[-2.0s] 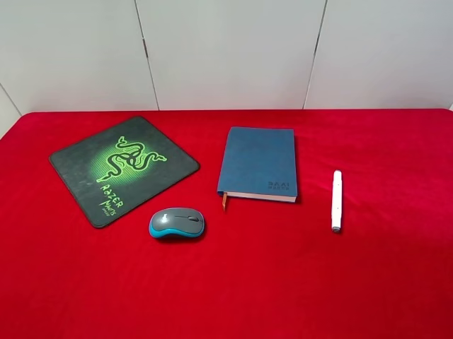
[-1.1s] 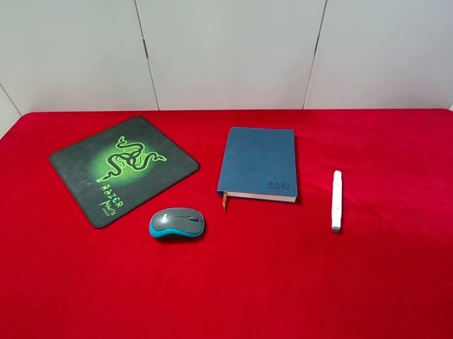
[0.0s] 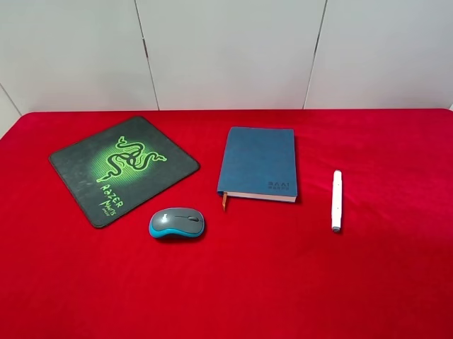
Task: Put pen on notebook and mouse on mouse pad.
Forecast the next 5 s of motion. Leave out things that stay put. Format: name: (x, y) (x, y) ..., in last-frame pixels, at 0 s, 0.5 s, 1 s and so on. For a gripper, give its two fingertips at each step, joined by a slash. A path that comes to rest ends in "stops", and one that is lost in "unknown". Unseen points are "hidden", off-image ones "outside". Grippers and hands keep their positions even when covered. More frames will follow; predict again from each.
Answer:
gray and teal computer mouse: (177, 223) (177, 223) (177, 223) (177, 223) (177, 223) (177, 223) (175, 223) (174, 223) (168, 212) (138, 194) (115, 168)
left gripper: outside (23, 201)/(2, 184) (92, 209)/(63, 184) (145, 219)/(131, 190) (170, 236)/(163, 200) (183, 244)/(181, 207) (182, 240)/(180, 210) (181, 237)/(179, 212) (174, 226)/(172, 203) (146, 206)/(139, 185) (127, 176)/(115, 161)

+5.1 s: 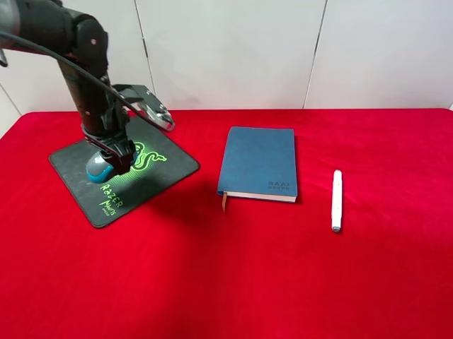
gray and teal computer mouse: (112, 164) (108, 171) (113, 170) (119, 174) stops
left gripper: (124, 172)/(111, 157) (121, 176)/(107, 163) (126, 175)/(111, 162) (133, 174)/(105, 155) (127, 169)/(94, 143) (105, 147)/(60, 124) (74, 121)/(18, 97) outside outside outside outside

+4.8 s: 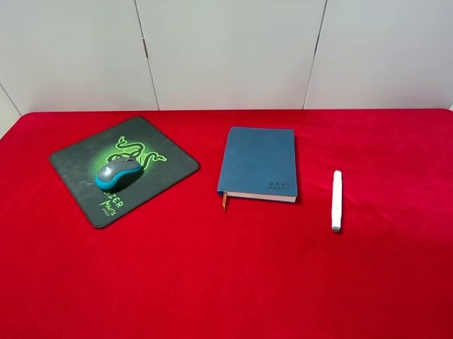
right gripper: outside outside outside outside outside outside (451, 169)/(452, 177) (361, 208)/(399, 211) (309, 202)/(362, 190) (293, 205)/(345, 191) (301, 211)/(351, 199)

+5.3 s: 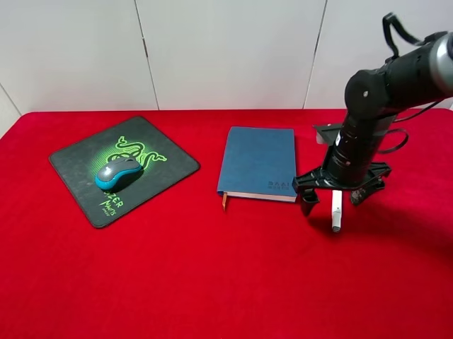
white marker pen: (337, 201) (337, 201) (329, 199) (322, 193) (321, 180) (293, 154) (268, 144) (264, 150) (265, 152) (270, 157) (272, 159)
right gripper: (306, 215)/(355, 203) (305, 222)/(352, 210) (317, 219)/(338, 213) (324, 213)/(333, 210) (322, 200)/(332, 197) (292, 173)/(305, 171) (266, 162)/(279, 161) (263, 167)/(275, 167) (265, 169)/(277, 167) (251, 169)/(287, 166) (248, 161)/(296, 157)

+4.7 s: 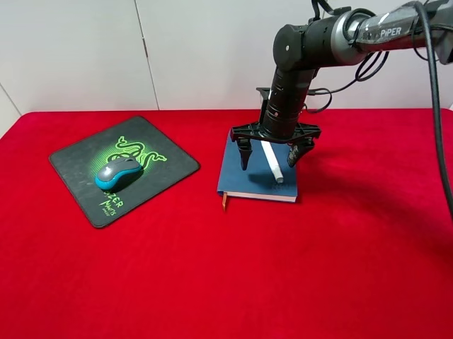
right gripper: (244, 169)/(291, 165) (250, 157)/(299, 152) (265, 121)/(319, 113) (350, 156)/(413, 134) outside outside outside outside outside outside outside

